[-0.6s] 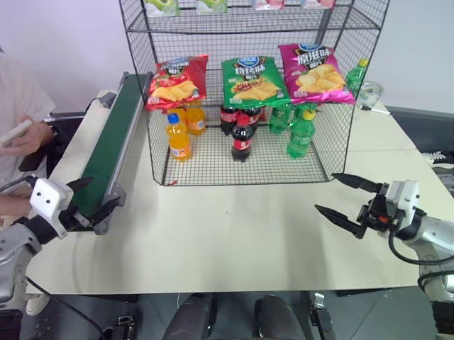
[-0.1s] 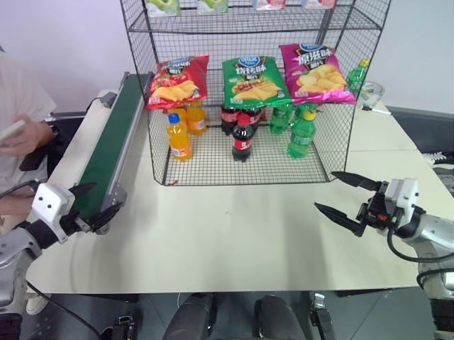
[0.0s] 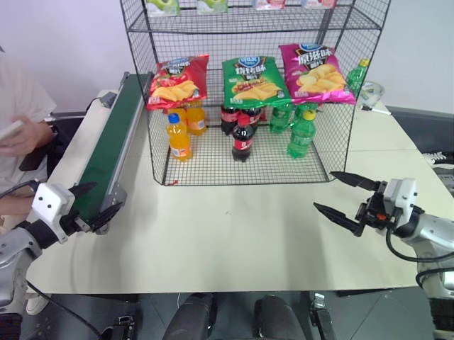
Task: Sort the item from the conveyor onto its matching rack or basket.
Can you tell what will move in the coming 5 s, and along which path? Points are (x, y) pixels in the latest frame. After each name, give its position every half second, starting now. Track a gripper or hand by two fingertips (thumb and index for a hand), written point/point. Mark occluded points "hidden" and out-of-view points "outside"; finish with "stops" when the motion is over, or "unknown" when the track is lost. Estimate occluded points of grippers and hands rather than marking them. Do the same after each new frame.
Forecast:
red chip bag: (178, 83) (178, 83) (178, 83) (178, 81) (141, 79) (73, 78) (130, 68) (130, 92) (121, 110) (115, 129) (103, 155)
left gripper: (97, 183)/(122, 203) (96, 183)/(121, 203) (96, 183)/(121, 203) (95, 184)/(121, 203) (93, 183)/(121, 201) (96, 186)/(122, 205) (97, 187)/(123, 205) (93, 186)/(120, 206) (80, 194)/(110, 215) (55, 212)/(80, 236) (58, 212)/(80, 234)
right gripper: (329, 172)/(313, 203) (328, 172)/(312, 203) (328, 172)/(311, 203) (327, 173)/(311, 203) (327, 173)/(311, 203) (326, 172)/(310, 204) (325, 173)/(309, 204) (323, 174)/(308, 206) (309, 182)/(299, 214) (276, 203)/(272, 241) (274, 206)/(272, 244)
hand on the right: outside outside outside (125, 88)/(141, 96) (118, 61)/(120, 69) (52, 41)/(53, 51) (124, 72)/(126, 81) (103, 113)/(107, 121) (40, 178)/(46, 182) (38, 183)/(44, 188) (37, 186)/(42, 190)
hand on the left: (12, 118)/(1, 144) (9, 113)/(1, 132) (6, 106)/(1, 117) (6, 89)/(1, 99) outside outside (4, 74)/(0, 85) (5, 78)/(1, 91) (2, 101)/(0, 113) (4, 113)/(0, 125) outside

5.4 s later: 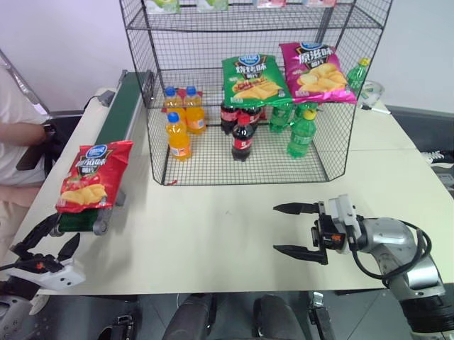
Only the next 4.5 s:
red chip bag: (94, 176) (87, 195) (81, 210) (111, 172) (147, 123) (183, 75) (164, 74) (183, 80) stops
left gripper: (60, 212)/(79, 232) (65, 216)/(78, 226) (73, 222)/(77, 220) (102, 179)/(106, 176) (137, 127)/(141, 124) (172, 75)/(176, 72) (160, 73)/(162, 69) (183, 84)/(186, 82) (177, 81)/(179, 78) (171, 92)/(166, 62)
right gripper: (272, 208)/(272, 246) (273, 208)/(273, 245) (275, 208)/(273, 245) (283, 190)/(274, 223) (292, 168)/(275, 197) (302, 147)/(275, 171) stops

